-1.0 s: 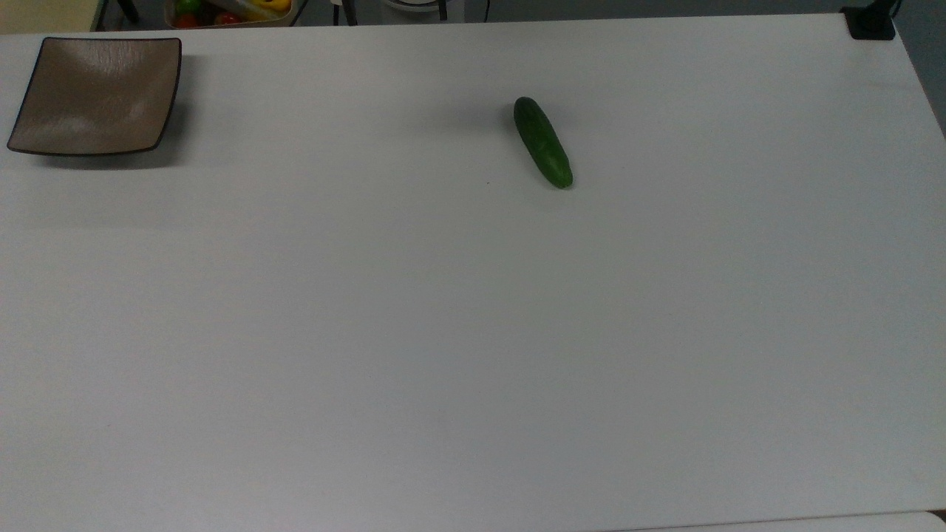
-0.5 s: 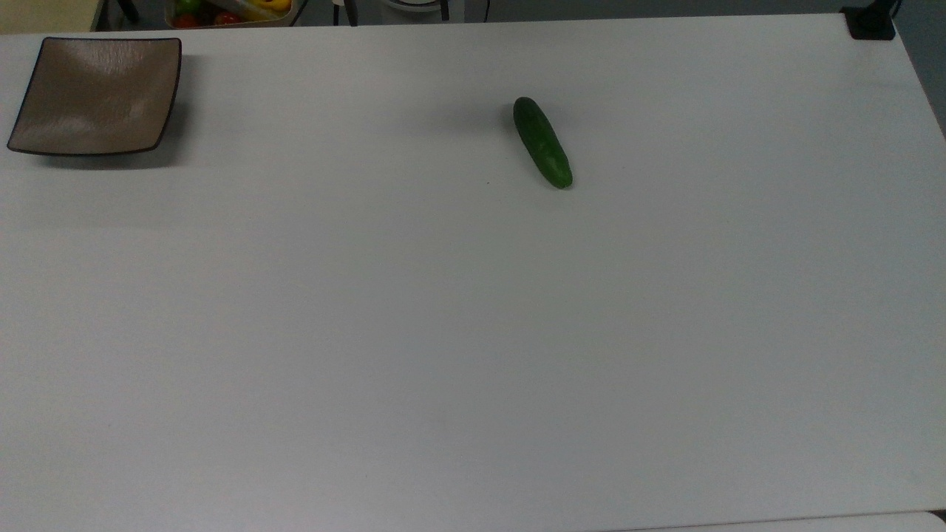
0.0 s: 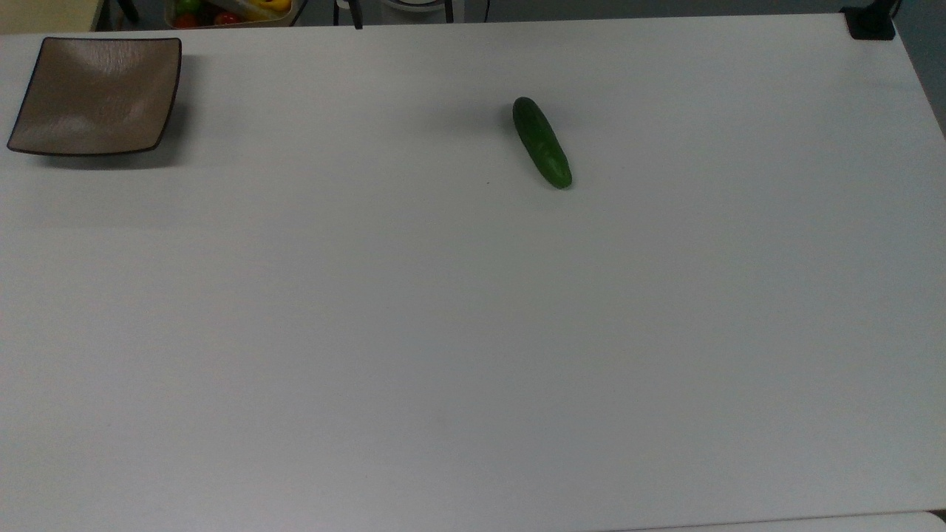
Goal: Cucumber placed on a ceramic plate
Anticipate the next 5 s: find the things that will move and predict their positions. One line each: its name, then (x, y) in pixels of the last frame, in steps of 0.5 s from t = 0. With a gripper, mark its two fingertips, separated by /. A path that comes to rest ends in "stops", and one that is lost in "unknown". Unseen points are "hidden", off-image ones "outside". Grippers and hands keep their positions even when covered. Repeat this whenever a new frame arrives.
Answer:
green cucumber: (542, 143) (542, 143) (542, 143) (542, 143) (542, 143) (542, 143) (542, 143) (543, 143) (543, 137) (522, 89) (453, 32)
gripper: (363, 21)/(445, 15) (418, 45)/(496, 34) (464, 60)/(533, 44) (510, 99)/(571, 79) (527, 117)/(583, 98) (526, 132)/(580, 115) (517, 141)/(567, 125) (525, 144)/(555, 134) (528, 143)/(553, 135) (506, 84)/(535, 78) (431, 7)/(467, 1)

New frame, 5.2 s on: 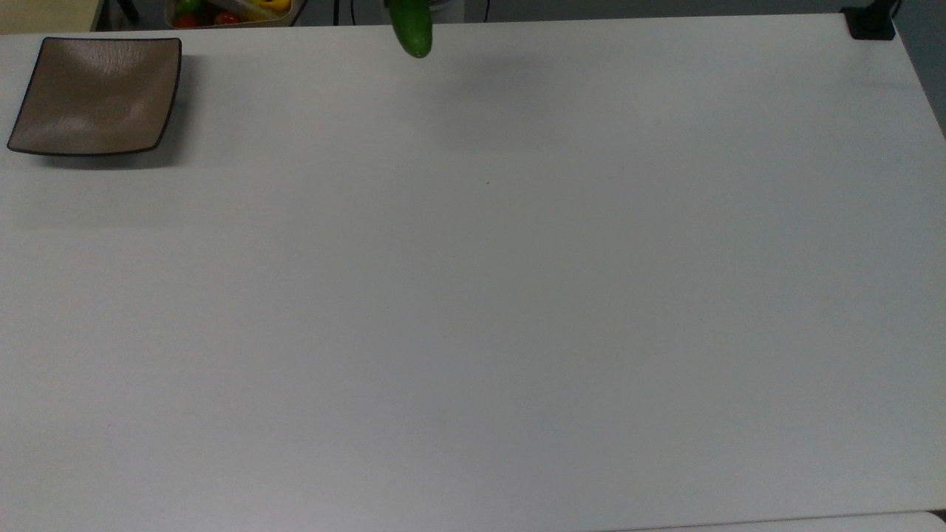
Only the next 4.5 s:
green cucumber: (408, 10) (268, 13) (137, 63) (109, 104) (95, 111) stops
gripper: (385, 1)/outside (248, 7)/(285, 2) (123, 59)/(159, 57) (90, 100)/(122, 102) (80, 102)/(112, 104) (50, 83)/(117, 87) outside/(138, 0) outside outside outside

